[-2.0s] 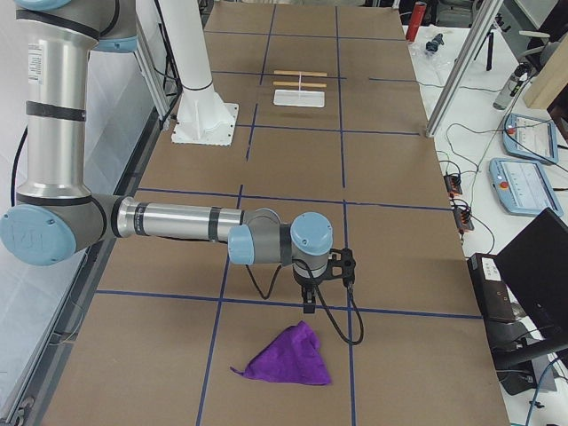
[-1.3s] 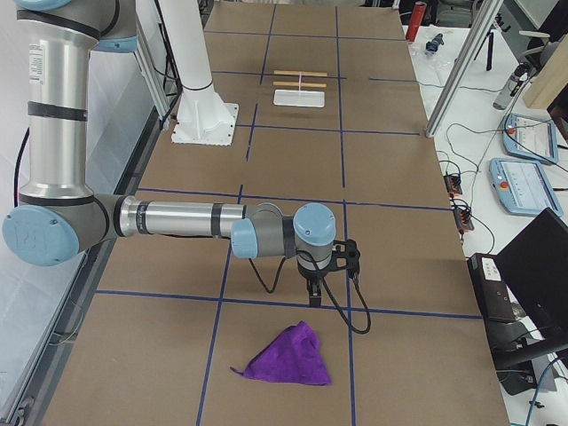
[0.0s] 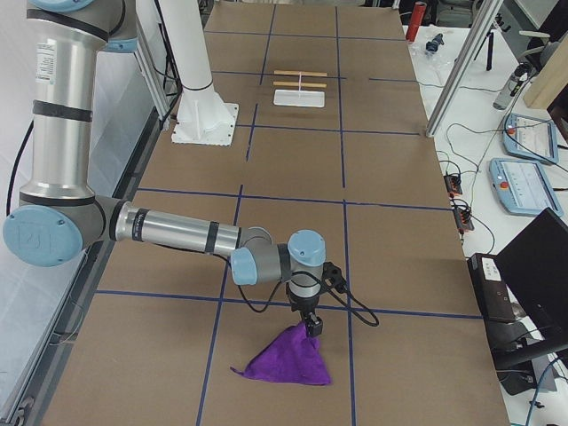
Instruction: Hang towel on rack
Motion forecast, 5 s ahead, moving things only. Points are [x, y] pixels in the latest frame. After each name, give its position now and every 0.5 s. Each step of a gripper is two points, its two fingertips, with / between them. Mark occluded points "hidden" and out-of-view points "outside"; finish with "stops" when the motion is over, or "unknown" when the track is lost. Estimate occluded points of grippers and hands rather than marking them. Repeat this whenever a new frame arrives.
purple towel: [292, 359] [292, 359] [301, 341] [314, 298] [326, 239] [337, 180] [337, 132] [325, 119] [312, 106] stops
robot's left gripper: outside outside outside outside outside [352, 10]/[350, 13] [342, 34]/[348, 35] [331, 59]/[342, 60] [320, 74]/[332, 77] [312, 80]/[323, 83] [315, 84]/[319, 85]
robot's right gripper: [295, 309]/[310, 334] [293, 325]/[303, 340] [306, 322]/[307, 323] [335, 277]/[336, 278] [357, 200]/[358, 200] [356, 140]/[357, 141] [339, 112]/[340, 112] [316, 94]/[316, 94] [310, 84]/[311, 84] stops

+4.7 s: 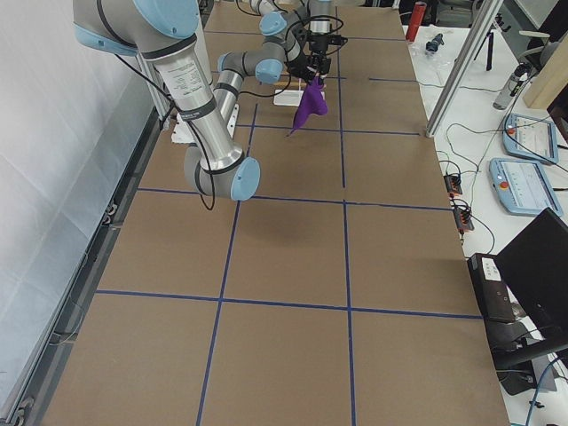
purple towel: [310, 103] [309, 104] [309, 104] [308, 104] [306, 108] [304, 111] [304, 100] [305, 88] stops
robot's left gripper: [312, 81]/[322, 84] [315, 84]/[319, 85] [316, 84]/[317, 85] [316, 84]/[317, 84] [316, 83]/[316, 83] [313, 77]/[314, 77] [314, 69]/[314, 69] [314, 61]/[314, 61] [317, 60]/[317, 60] stops
robot's right gripper: [310, 84]/[311, 84] [310, 83]/[311, 84] [310, 84]/[311, 84] [310, 83]/[311, 84] [306, 83]/[318, 86] [315, 100]/[332, 108] [334, 136]/[349, 149] [356, 178]/[373, 195] [361, 197]/[381, 215] [363, 199]/[383, 217] [364, 201]/[384, 219]

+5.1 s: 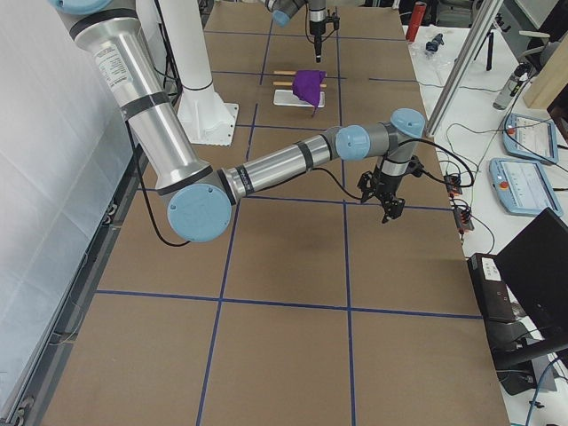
robot's left gripper: [320, 57]/[319, 61] [331, 30]/[325, 38] outside/[329, 5] outside outside outside stops
robot's right gripper: [363, 203]/[383, 222] [356, 235]/[372, 259] [330, 273]/[338, 303] [318, 277]/[323, 308] stops

